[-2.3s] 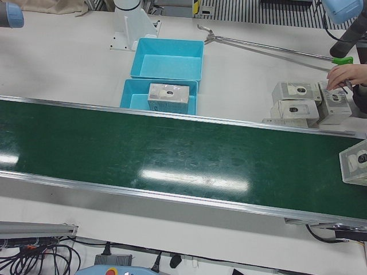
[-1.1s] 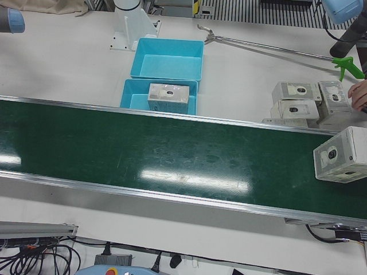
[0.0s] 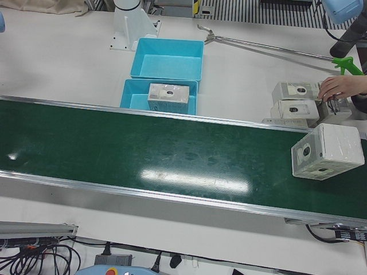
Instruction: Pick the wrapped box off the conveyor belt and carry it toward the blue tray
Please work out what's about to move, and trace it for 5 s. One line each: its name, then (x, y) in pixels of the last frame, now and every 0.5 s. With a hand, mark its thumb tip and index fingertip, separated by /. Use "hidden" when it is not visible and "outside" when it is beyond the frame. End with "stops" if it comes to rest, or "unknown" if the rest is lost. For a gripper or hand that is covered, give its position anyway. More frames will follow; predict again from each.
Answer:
white plastic-wrapped box: (326, 152) (314, 150) (302, 149) (290, 148) (278, 146) (267, 145) (255, 144) (243, 142) (231, 141) (219, 140) (207, 138)

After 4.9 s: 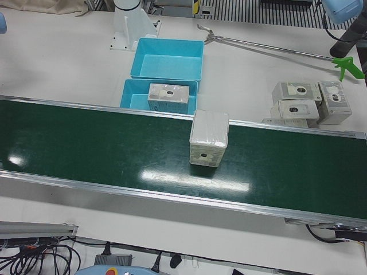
white plastic-wrapped box: (209, 139) (196, 137) (183, 136) (172, 134) (160, 133) (148, 132) (138, 131) (127, 129) (116, 128) (106, 127) (95, 126)
white plastic-wrapped box: (334, 103) (334, 103) (335, 102) (341, 102) (350, 111) (357, 119) (359, 122) stops
human hand: outside outside (361, 123)/(352, 117) (352, 121)/(344, 119) outside outside outside outside outside outside outside

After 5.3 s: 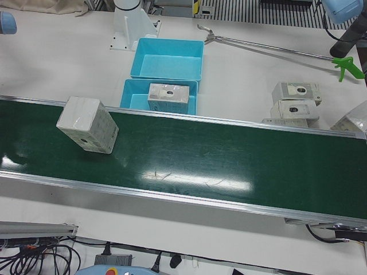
white plastic-wrapped box: (88, 125) (78, 124) (67, 123) (57, 122) (47, 121) (37, 119) (27, 118) (18, 117) (11, 116) (6, 115) (3, 114)

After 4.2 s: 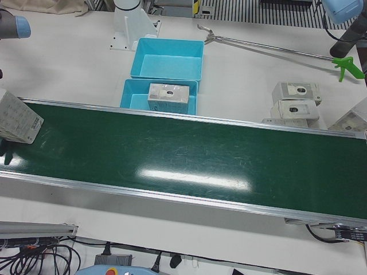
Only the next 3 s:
white plastic-wrapped box: (7, 116) (5, 114) (2, 113) (11, 85) (47, 80) (91, 81) (136, 83)
white five-fingered robot hand: outside outside outside (10, 64)/(6, 97) (41, 65)/(39, 93) (80, 66)/(80, 87) (118, 66)/(121, 82)

